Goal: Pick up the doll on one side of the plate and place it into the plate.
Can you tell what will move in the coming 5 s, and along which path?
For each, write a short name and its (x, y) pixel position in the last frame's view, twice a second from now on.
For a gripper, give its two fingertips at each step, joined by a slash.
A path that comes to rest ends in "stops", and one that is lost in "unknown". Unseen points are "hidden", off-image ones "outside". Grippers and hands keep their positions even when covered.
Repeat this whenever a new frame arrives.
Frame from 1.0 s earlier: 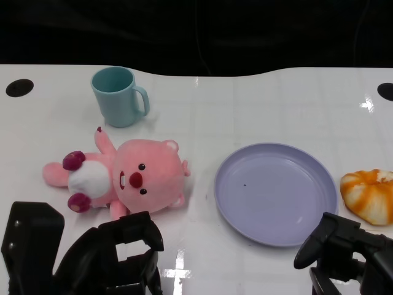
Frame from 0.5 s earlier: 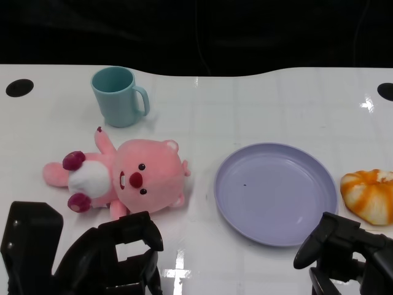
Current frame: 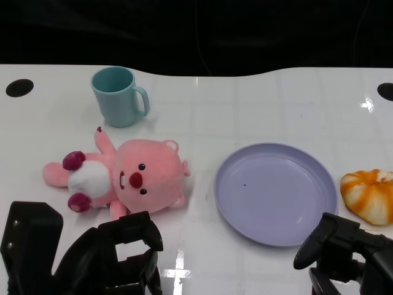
left gripper: (160, 293)/(161, 250) (161, 289)/(162, 242) (157, 249)/(161, 195) (148, 208)/(152, 141) (121, 199)/(127, 121) (107, 188)/(111, 116) (107, 192)/(113, 128) (106, 195)/(114, 141) (106, 198)/(116, 150) (110, 199)/(117, 149) (113, 201)/(119, 147)

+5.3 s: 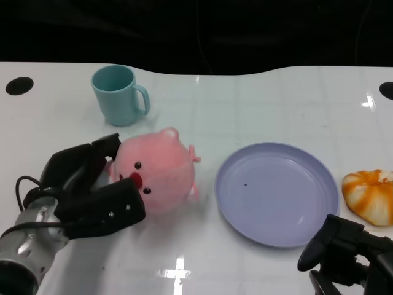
pink plush doll: (125, 177) (160, 160) (207, 156) (260, 160) (275, 180) (274, 189) stops
left gripper: (115, 202)/(120, 146) (149, 185)/(154, 126) (193, 180)/(199, 121) (244, 183)/(253, 125) (257, 201)/(265, 138) (269, 187)/(287, 117) (260, 187)/(276, 111) (237, 199)/(253, 132) (214, 212)/(230, 153) (191, 241)/(198, 192) (175, 278)/(172, 227)
right gripper: (317, 294)/(300, 269) (315, 294)/(297, 270) (311, 294)/(293, 273) (305, 294)/(288, 277) (303, 294)/(286, 278) (306, 294)/(289, 276) (308, 294)/(290, 275) (308, 294)/(290, 274) stops

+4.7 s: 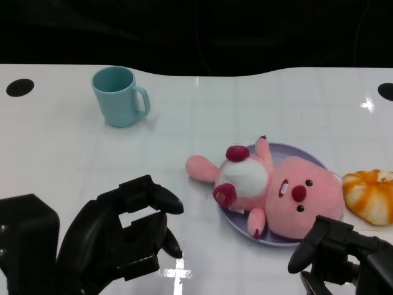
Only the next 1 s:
left gripper: (181, 257)/(182, 211) (171, 291)/(165, 237) (166, 294)/(160, 243)

